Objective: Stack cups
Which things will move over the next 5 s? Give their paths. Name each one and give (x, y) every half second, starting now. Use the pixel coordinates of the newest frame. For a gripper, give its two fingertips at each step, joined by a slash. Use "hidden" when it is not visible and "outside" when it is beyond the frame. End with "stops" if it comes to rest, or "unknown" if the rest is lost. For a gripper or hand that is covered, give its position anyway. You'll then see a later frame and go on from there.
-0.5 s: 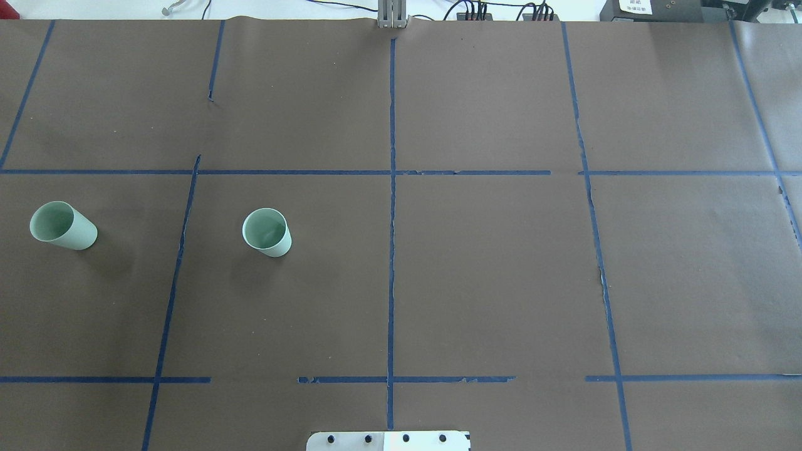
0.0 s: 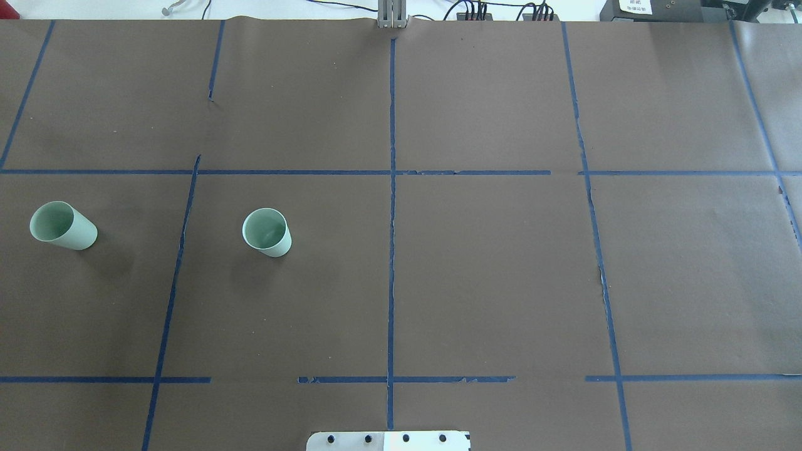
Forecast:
pale green cup: (64, 225) (64, 225) (64, 225) (64, 225) (64, 225) (64, 225) (64, 222) (64, 214) (59, 189) (108, 166) (203, 171)
robot's left gripper: outside outside outside outside/(4, 194) outside/(38, 214) (9, 230)/(56, 227) (32, 232)/(55, 231) (57, 223)/(59, 223) (28, 194)/(30, 194) (91, 153)/(93, 152) (204, 187)/(206, 187)

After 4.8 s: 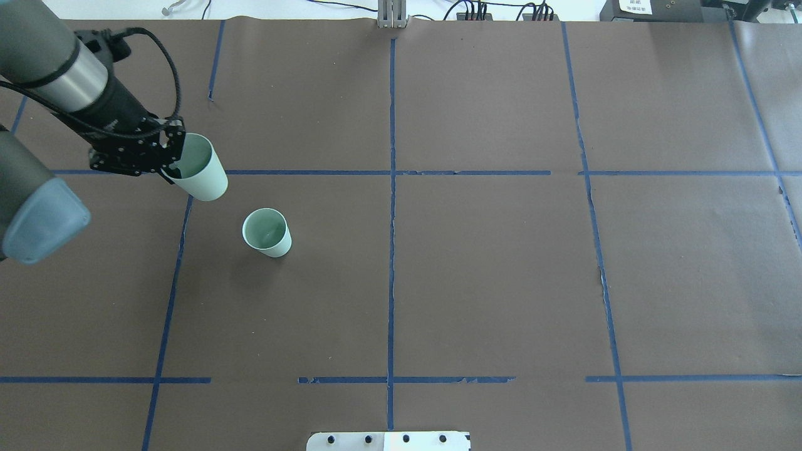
pale green cup: (195, 167) (217, 179) (238, 192) (253, 201) (251, 205) (251, 212) (266, 231) stops
robot's left gripper: (175, 177)/(177, 177) (233, 202)/(234, 202) (236, 210)/(238, 209) (235, 212)/(236, 211) (232, 217)/(233, 216) (233, 224)/(235, 224) (222, 228)/(247, 219) (176, 204)/(227, 184) (67, 154)/(121, 142) outside outside

